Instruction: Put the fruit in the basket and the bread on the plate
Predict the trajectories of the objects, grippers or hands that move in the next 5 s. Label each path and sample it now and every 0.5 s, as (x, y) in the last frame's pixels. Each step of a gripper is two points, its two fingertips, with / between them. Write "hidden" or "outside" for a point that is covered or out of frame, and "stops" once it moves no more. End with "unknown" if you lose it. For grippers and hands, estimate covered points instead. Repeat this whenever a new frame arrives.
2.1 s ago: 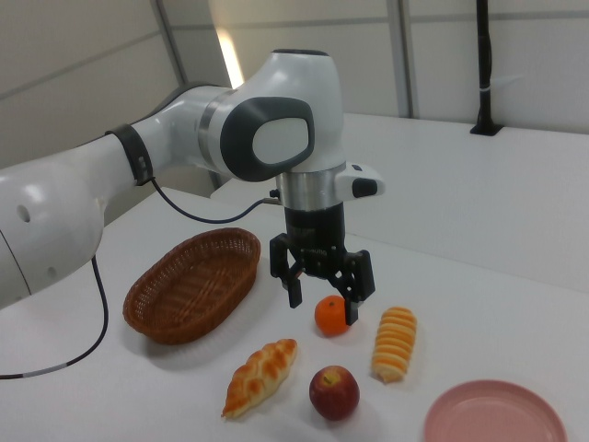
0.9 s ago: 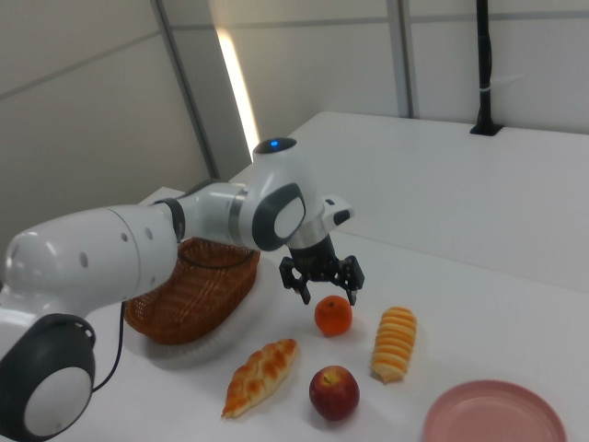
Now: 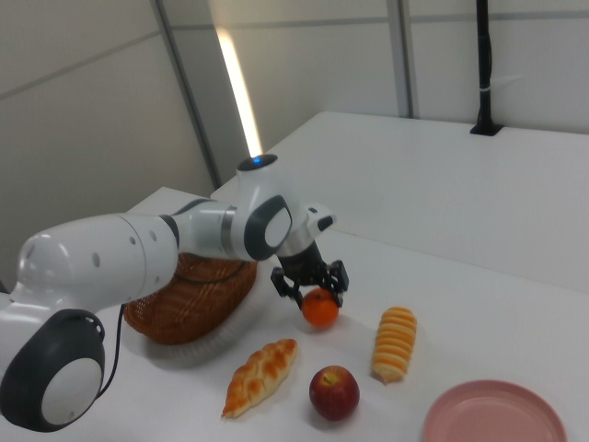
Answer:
orange: (320, 308) (281, 302) (242, 296) (212, 292) (211, 292) (210, 292) (210, 292) (210, 292) (210, 292) hidden hidden
striped bread roll: (394, 344) (394, 344) (394, 344) (394, 344) (394, 344) (394, 344) (399, 342) (412, 336) (428, 346) (449, 378) (469, 410)
gripper: (339, 305)/(305, 307) (242, 244)/(212, 250) (214, 279)/(185, 285) (235, 270)/(200, 277) (295, 249)/(259, 247) (379, 323)/(340, 317) (417, 348)/(378, 346) (409, 350)/(392, 348) (447, 345)/(438, 342) (488, 440)/(476, 437) (499, 436)/(453, 423)

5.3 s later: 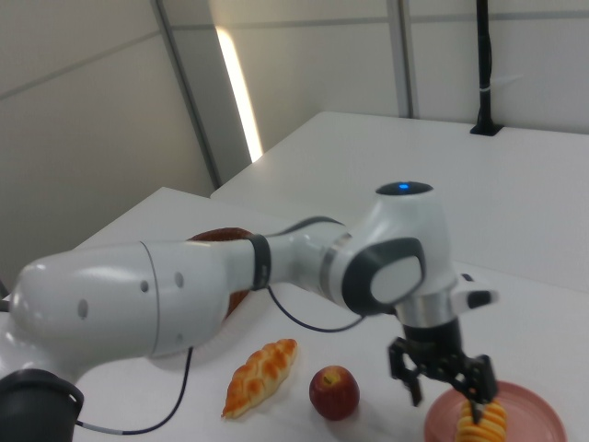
orange: hidden hidden (210, 292) (210, 292) (210, 292) (210, 292) (212, 293) (216, 292) (222, 290) stops
red apple: (334, 393) (334, 393) (334, 393) (334, 397) (332, 387) (298, 351) (224, 303) (183, 279) (187, 288) stops
gripper: (479, 420)/(424, 404) (371, 379)/(319, 373) (346, 382)/(296, 382) (359, 394)/(310, 396) (360, 398)/(314, 400) (318, 325)/(276, 329) (213, 265)/(181, 271) (198, 281)/(170, 288) (202, 286)/(172, 292) (219, 276)/(184, 277) (262, 337)/(221, 339)

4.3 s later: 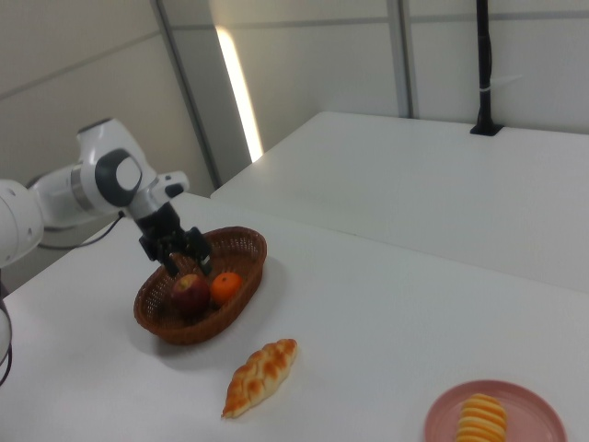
braided bread: (260, 378) (260, 378) (260, 378) (279, 367) (303, 354) (404, 364) (501, 383) (508, 413) (511, 428) stops
pink plate: (495, 427) (495, 427) (495, 427) (495, 427) (495, 427) (495, 427) (494, 429) (488, 435) (484, 439) stops
gripper: (209, 272)/(178, 272) (246, 312)/(205, 314) (272, 359)/(231, 363) (276, 370)/(245, 374) (292, 355)/(281, 355) (400, 353)/(388, 350) (510, 390)/(496, 383) outside/(510, 440) (533, 432)/(490, 412) (499, 341)/(448, 315) (379, 276)/(334, 255)

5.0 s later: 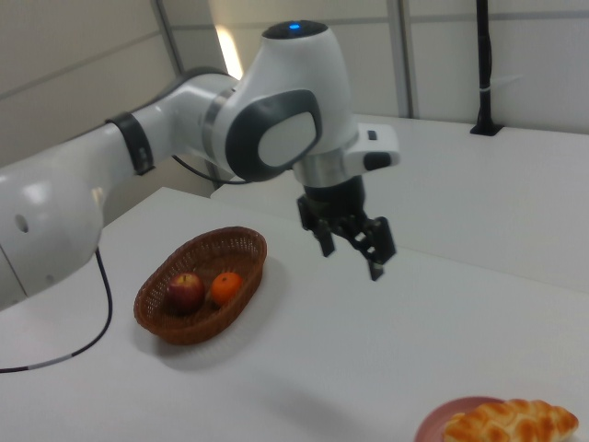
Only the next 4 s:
gripper: (379, 276)/(334, 255) (363, 286)/(319, 263) (339, 288)/(296, 266) (349, 285)/(305, 266) (350, 284)/(305, 266) (346, 282)/(301, 264) (345, 282)/(301, 264) (350, 284)/(305, 269) (351, 287)/(305, 272)

